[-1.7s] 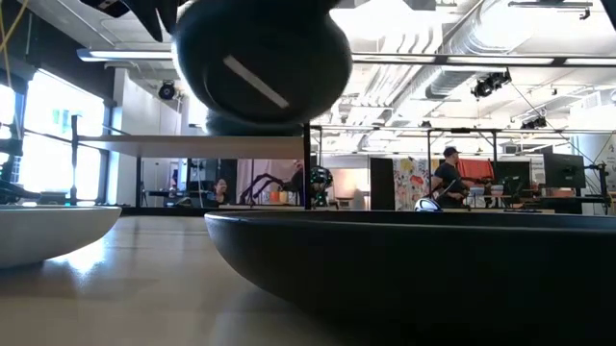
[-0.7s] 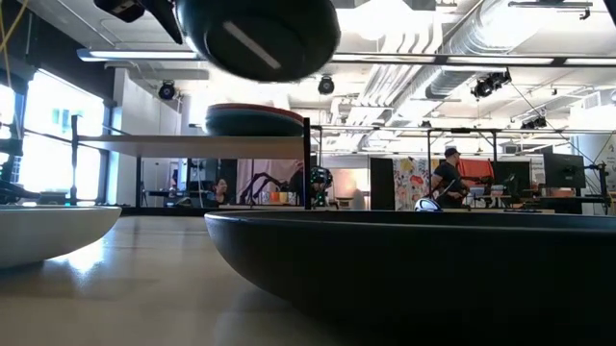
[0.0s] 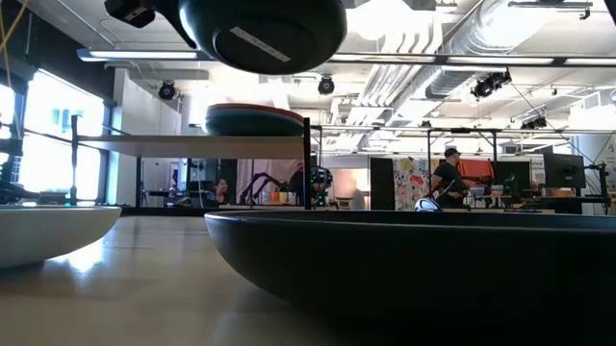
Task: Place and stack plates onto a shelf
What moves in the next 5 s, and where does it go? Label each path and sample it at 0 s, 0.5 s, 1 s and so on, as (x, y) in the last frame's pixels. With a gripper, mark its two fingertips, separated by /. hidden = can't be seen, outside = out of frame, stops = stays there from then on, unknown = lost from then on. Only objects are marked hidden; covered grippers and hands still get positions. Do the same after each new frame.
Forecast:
dark green plate: (263, 21) (227, 35) (192, 49) (161, 64) (146, 85) (150, 104) (158, 116) (161, 118) (158, 121) stops
robot's left gripper: (191, 48)/(192, 48) (168, 57)/(168, 57) (136, 45)/(136, 45) (105, 60)/(105, 60) (90, 66)/(90, 66) (100, 84)/(100, 84) (111, 96)/(111, 96) (115, 102)/(115, 102) (112, 104)/(119, 106) (103, 105)/(113, 107) (91, 95)/(100, 100)
robot's right gripper: (309, 4)/(309, 4) (321, 9)/(311, 11) (358, 24)/(345, 28) stops

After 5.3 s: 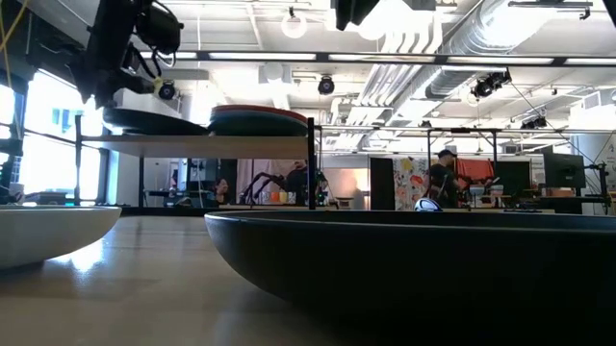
robot's left gripper: (87, 102)/(97, 107) (95, 113)/(103, 118) (98, 115)/(104, 118) (92, 99)/(98, 101) (100, 89)/(106, 90) (108, 105)/(113, 107) (87, 102)/(91, 103) (99, 110)/(102, 112) (105, 111)/(109, 113) (91, 99)/(96, 101) (94, 110)/(98, 112)
robot's right gripper: (354, 26)/(343, 30) (352, 32)/(341, 35) (351, 32)/(340, 36) (350, 36)/(344, 38) (293, 34)/(297, 38) (287, 33)/(295, 39) (289, 37)/(297, 43) stops

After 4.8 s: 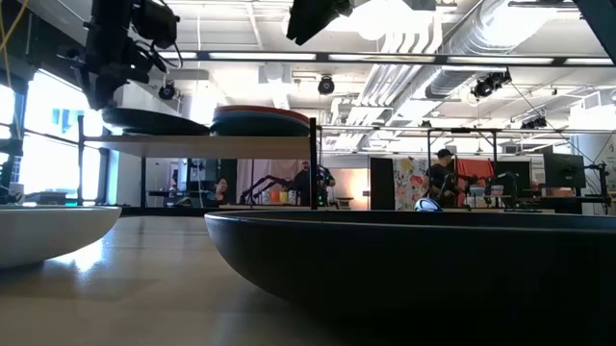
robot's left gripper: (94, 107)/(98, 109) (96, 111)/(100, 114) (104, 114)/(109, 116) (101, 110)/(106, 112) (100, 89)/(105, 89) (74, 57)/(78, 54) (65, 29)/(68, 23) (93, 58)/(97, 52) (101, 59)/(103, 53) (111, 55)/(111, 49) (111, 55)/(111, 50)
robot's right gripper: (290, 38)/(297, 43) (290, 38)/(296, 43) (287, 38)/(294, 43) (285, 37)/(292, 42) (281, 27)/(291, 39) (296, 32)/(306, 47) (304, 5)/(313, 27) outside outside (355, 45)/(364, 63) (408, 167)/(405, 171)

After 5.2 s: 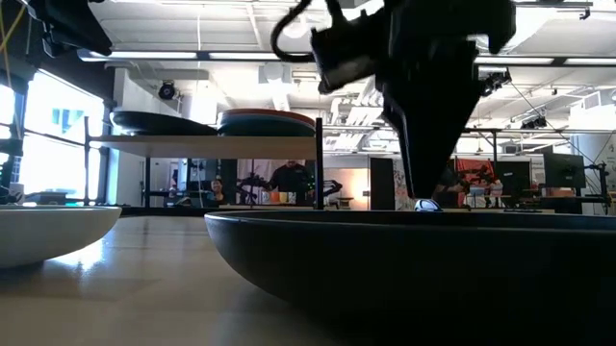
black plate: (443, 273) (443, 273) (442, 268) (439, 256) (411, 268) (379, 235) (353, 188) (258, 85) (244, 60) (256, 74) (262, 82)
robot's left gripper: (111, 55)/(111, 50) (111, 55)/(111, 50) (111, 55)/(111, 50) (111, 55)/(111, 50) (110, 55)/(111, 50) (110, 56)/(111, 49) (111, 58)/(114, 45) (130, 47)/(134, 34) (161, 46)/(165, 34) (187, 56)/(191, 44) (210, 74)/(214, 62)
robot's right gripper: (419, 192)/(414, 192) (429, 226)/(422, 226) (428, 235)/(422, 234) (430, 241)/(429, 241) (419, 219)/(419, 219) (397, 190)/(397, 190) (374, 128)/(374, 128) (315, 63)/(315, 63) (297, 51)/(297, 51) (303, 65)/(303, 65) (306, 71)/(306, 71)

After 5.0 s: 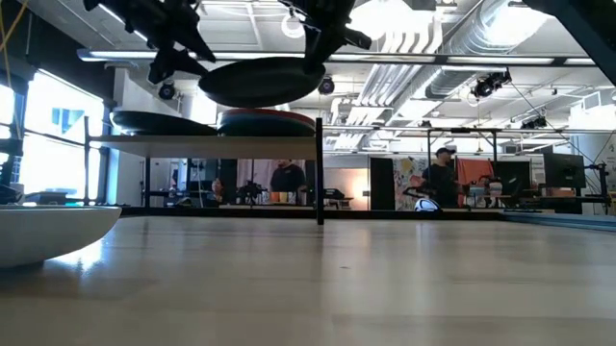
black plate: (262, 82) (262, 83) (260, 79) (256, 74) (229, 86) (201, 93) (185, 104) (169, 114) (165, 118) stops
robot's left gripper: (210, 74)/(214, 62) (221, 85)/(225, 74) (223, 84)/(224, 83) (222, 86)/(223, 86) (193, 95)/(194, 94) (161, 91)/(162, 91) (126, 93)/(127, 93) (119, 102)/(120, 101) (119, 110)/(124, 109) (108, 110)/(120, 108) (102, 109)/(113, 108)
robot's right gripper: (306, 71)/(306, 71) (306, 72)/(306, 72) (304, 71)/(304, 71) (298, 67)/(304, 70) (299, 71)/(309, 76) (306, 78)/(313, 81) stops

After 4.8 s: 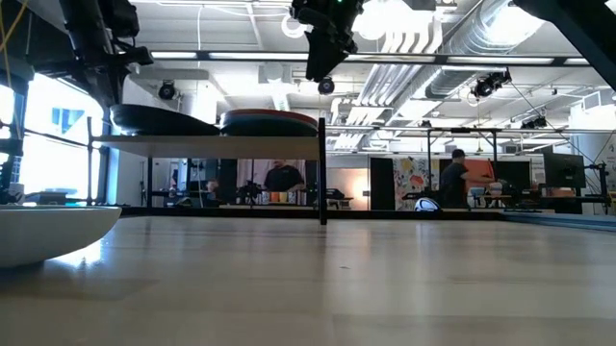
robot's left gripper: (106, 109)/(118, 107) (93, 110)/(103, 109) (92, 111)/(101, 111) (107, 119)/(116, 118) (104, 112)/(113, 112) (117, 80)/(124, 76) (108, 78)/(114, 72) (162, 39)/(162, 29) (187, 24)/(185, 14) stops
robot's right gripper: (308, 79)/(314, 82) (307, 79)/(314, 81) (307, 79)/(314, 82) (307, 79)/(314, 82) (314, 82)/(321, 85) (328, 70)/(338, 78) (339, 31)/(358, 45) (418, 66)/(453, 74) (552, 116)/(605, 113) outside outside

